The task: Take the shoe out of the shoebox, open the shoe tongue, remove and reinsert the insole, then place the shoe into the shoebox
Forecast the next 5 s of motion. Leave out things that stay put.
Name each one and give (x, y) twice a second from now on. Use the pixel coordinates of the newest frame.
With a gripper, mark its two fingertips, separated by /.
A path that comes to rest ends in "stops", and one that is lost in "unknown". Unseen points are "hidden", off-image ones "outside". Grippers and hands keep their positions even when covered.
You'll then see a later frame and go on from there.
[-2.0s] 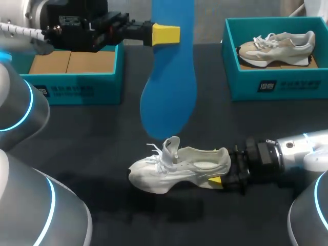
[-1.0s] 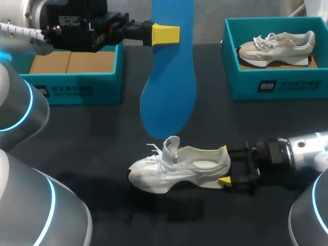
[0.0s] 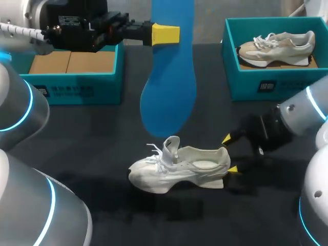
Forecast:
white sneaker: (179, 168) (179, 168) (179, 168) (179, 168) (179, 168) (179, 168) (179, 168) (179, 168) (181, 164) (182, 159) (183, 157)
robot's right gripper: (230, 171)/(225, 146) (228, 169)/(225, 145) (225, 171)/(223, 145) (222, 172)/(221, 146) (217, 163)/(214, 137) (208, 156)/(204, 131) (200, 158)/(198, 139) (198, 156)/(197, 153) (199, 151)/(199, 150) (202, 146)/(202, 146) (198, 145)/(199, 144)

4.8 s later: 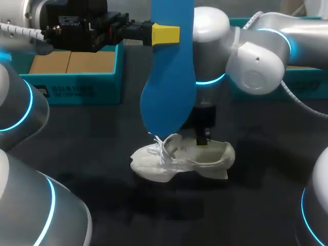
white sneaker: (182, 158) (185, 154) (187, 150) (189, 146) (192, 149) (189, 153) (184, 157) stops
robot's right gripper: (202, 146)/(202, 145) (204, 144)/(204, 143) (206, 149)/(206, 148) (207, 149)/(208, 149) (207, 158)/(208, 158) (202, 163)/(203, 163) (196, 165)/(197, 165) (195, 168)/(196, 168) (190, 169)/(199, 169) (179, 159)/(201, 163) (194, 139)/(209, 147)

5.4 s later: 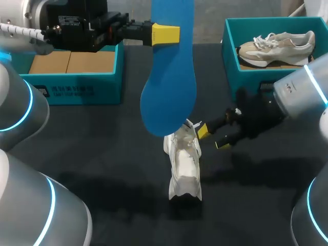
black and blue insole: (171, 64) (171, 64) (171, 64) (171, 64) (168, 58) (167, 50) (172, 52) (176, 56) (176, 64) (172, 73) (171, 79)
robot's left gripper: (179, 34)/(179, 34) (179, 34)/(179, 34) (179, 34)/(179, 34) (179, 34)/(179, 34) (179, 32)/(178, 33) (177, 29)/(176, 31) (184, 37)/(183, 40) (186, 48)/(186, 51) (186, 63)/(185, 65) (180, 79)/(179, 80) (173, 91)/(173, 93)
robot's right gripper: (199, 137)/(215, 145) (205, 110)/(217, 127) (213, 96)/(219, 117) (220, 86)/(221, 110) (220, 79)/(220, 103) stops

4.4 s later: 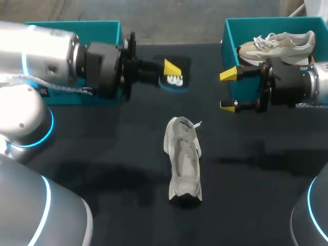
black and blue insole: (173, 72) (171, 78) (169, 84) (169, 89) (172, 94) (174, 98) (178, 101) stops
robot's left gripper: (180, 74)/(180, 76) (175, 89)/(175, 91) (172, 95)/(172, 96) (172, 100)/(172, 101) (178, 104)/(178, 105) (178, 106)/(178, 107) (182, 113)/(182, 114) (184, 113)/(184, 114) stops
robot's right gripper: (220, 79)/(220, 103) (220, 79)/(220, 103) (220, 79)/(220, 103) (220, 79)/(220, 103) (220, 79)/(220, 103) (220, 79)/(220, 103) (217, 76)/(217, 100) (206, 78)/(206, 94) (196, 81)/(197, 93) (191, 84)/(192, 93) (188, 88)/(189, 96)

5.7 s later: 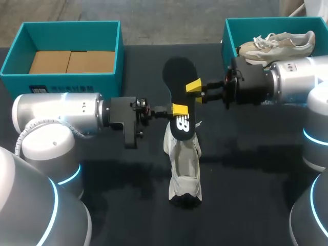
black and blue insole: (181, 98) (181, 99) (181, 99) (180, 98) (181, 98) (183, 102) (183, 108) (182, 111) (181, 114) stops
robot's left gripper: (187, 111)/(187, 112) (187, 110)/(187, 111) (188, 111)/(187, 112) (188, 112)/(188, 112) (189, 112)/(189, 113) (179, 105)/(178, 117) (159, 88)/(151, 106) (155, 82)/(143, 102) (165, 58)/(144, 82) (172, 47)/(144, 67) (185, 49)/(152, 61)
robot's right gripper: (186, 90)/(187, 95) (186, 92)/(187, 96) (186, 93)/(187, 95) (185, 91)/(186, 95) (184, 92)/(185, 93) (187, 97)/(187, 98) (188, 105)/(188, 106) (187, 106)/(187, 106) (186, 110)/(186, 111) stops

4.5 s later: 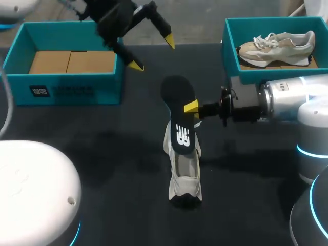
black and blue insole: (180, 113) (180, 113) (180, 114) (180, 114) (180, 114) (180, 114) (180, 114) (180, 114) (179, 113) (177, 111) (174, 113)
robot's left gripper: (172, 47)/(144, 67) (185, 49)/(152, 61) (193, 54)/(159, 58) (201, 57)/(167, 56) (195, 49)/(161, 52) (182, 47)/(147, 56) (175, 52)/(145, 68) (159, 57)/(137, 75) (151, 59)/(139, 82) (145, 77)/(141, 100) (151, 84)/(153, 109)

